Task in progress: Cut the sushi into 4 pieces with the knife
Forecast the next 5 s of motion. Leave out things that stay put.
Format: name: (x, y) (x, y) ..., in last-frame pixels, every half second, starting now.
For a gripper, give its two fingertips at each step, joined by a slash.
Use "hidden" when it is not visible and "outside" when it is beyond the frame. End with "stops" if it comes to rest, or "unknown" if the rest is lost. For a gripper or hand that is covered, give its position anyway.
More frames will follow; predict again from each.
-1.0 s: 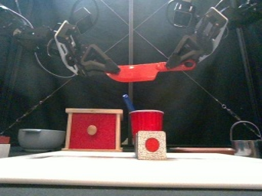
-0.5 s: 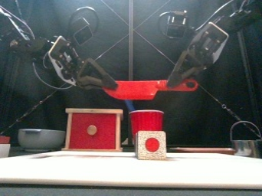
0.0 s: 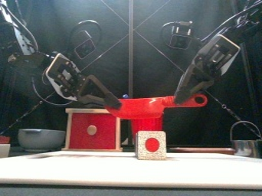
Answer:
red plastic knife: (154, 106) (158, 121) (158, 126) (158, 136) (158, 140) (158, 130) (161, 116) (162, 120) (161, 124) (163, 139) (165, 142)
robot's left gripper: (104, 106)/(103, 106) (103, 119)/(102, 118) (102, 126)/(101, 125) (100, 140)/(99, 140) (103, 143)/(102, 143) (107, 128)/(107, 127) (104, 113)/(103, 112) (102, 123)/(101, 122) (99, 127)/(98, 126) (96, 145)/(95, 145) (98, 154)/(97, 154)
robot's right gripper: (176, 99)/(176, 99) (179, 115)/(179, 115) (179, 118)/(179, 118) (182, 138)/(181, 138) (178, 138)/(178, 138) (176, 124)/(176, 124) (181, 110)/(180, 111) (181, 115)/(181, 115) (183, 115)/(183, 115) (188, 136)/(188, 136) (185, 138)/(185, 138)

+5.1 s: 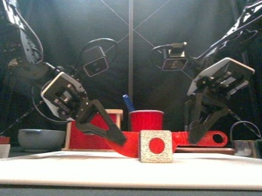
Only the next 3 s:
red plastic knife: (165, 143) (161, 140) (163, 132) (166, 124) (168, 116) (171, 124) (173, 144)
toy sushi roll: (156, 146) (156, 146) (157, 146) (158, 146) (160, 146) (160, 146) (164, 147)
robot's left gripper: (100, 151)/(99, 151) (104, 142)/(104, 142) (101, 111)/(99, 110) (99, 123)/(97, 122) (97, 121)/(95, 120) (96, 135)/(94, 134) (90, 159)/(88, 159)
robot's right gripper: (185, 138)/(185, 138) (180, 134)/(180, 134) (186, 106)/(186, 106) (189, 111)/(189, 111) (190, 111)/(190, 112) (194, 126)/(194, 126) (195, 139)/(195, 139)

